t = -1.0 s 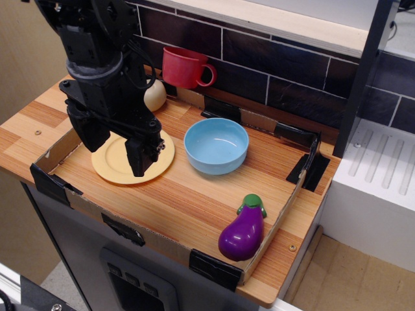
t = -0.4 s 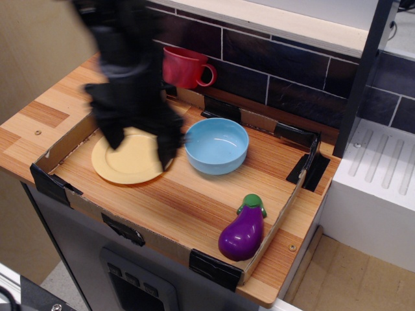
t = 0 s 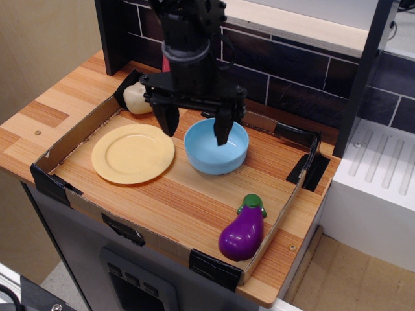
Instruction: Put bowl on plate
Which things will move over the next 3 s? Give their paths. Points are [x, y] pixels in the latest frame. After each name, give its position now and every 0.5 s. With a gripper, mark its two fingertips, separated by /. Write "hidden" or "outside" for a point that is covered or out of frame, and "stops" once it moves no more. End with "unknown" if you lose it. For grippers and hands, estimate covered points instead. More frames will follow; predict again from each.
light blue bowl: [216, 146] [216, 146] [216, 146] [203, 138] [189, 131] [149, 131] [125, 140]
black robot gripper: [170, 135]/[221, 144] [161, 145]/[211, 150] [167, 150]/[206, 154] [159, 143]/[184, 145] [151, 137]/[161, 137] [111, 139]/[122, 139] [90, 148]/[101, 149]

